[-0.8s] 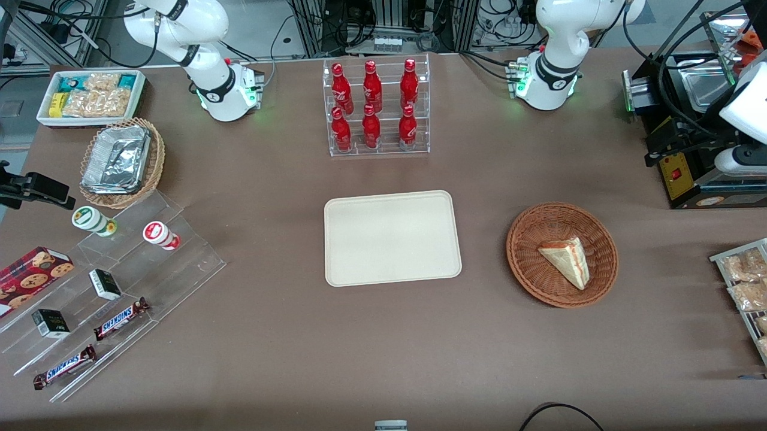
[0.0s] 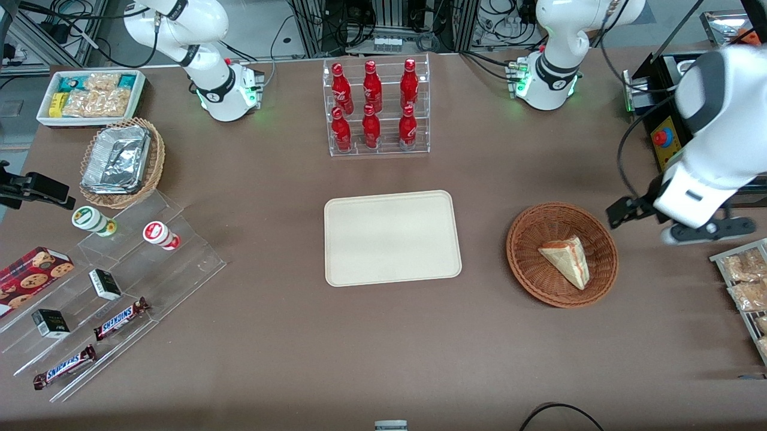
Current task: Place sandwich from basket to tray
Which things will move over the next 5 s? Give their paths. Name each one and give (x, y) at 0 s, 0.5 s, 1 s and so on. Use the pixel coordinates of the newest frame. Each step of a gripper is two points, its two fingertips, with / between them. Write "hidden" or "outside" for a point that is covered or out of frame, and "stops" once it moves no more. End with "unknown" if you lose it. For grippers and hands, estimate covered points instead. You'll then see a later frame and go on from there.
triangular sandwich: (567, 260) (567, 260) (567, 260) (567, 260) (567, 260) (549, 251) (530, 242) (462, 235) (402, 234) (385, 237) (384, 239)
gripper: (616, 224)/(661, 219) (586, 250)/(613, 231) (568, 249)/(591, 228) (562, 257)/(583, 236) (562, 261)/(577, 245) (575, 249)/(582, 243) (547, 228)/(554, 225) (449, 212)/(455, 211) (394, 215)/(400, 215) (382, 223)/(388, 222) (381, 228)/(386, 228)

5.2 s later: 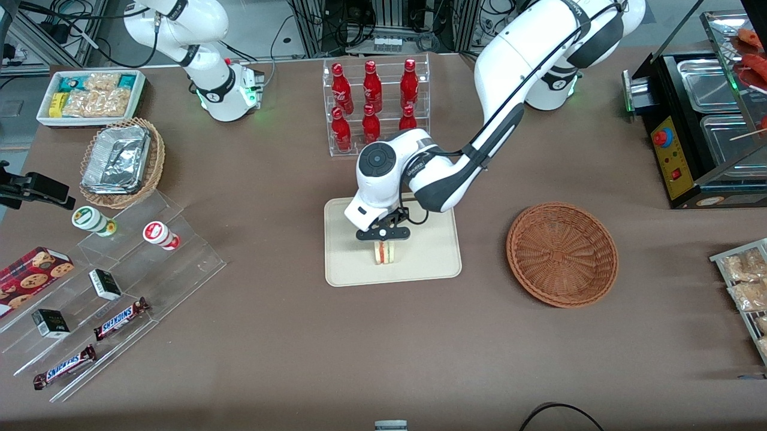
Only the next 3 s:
gripper: (381, 228)/(386, 228) (382, 228)/(387, 228) (372, 230)/(393, 228) (362, 230)/(401, 225) (467, 214)/(510, 197) (572, 182)/(623, 170) (656, 159)/(711, 155)

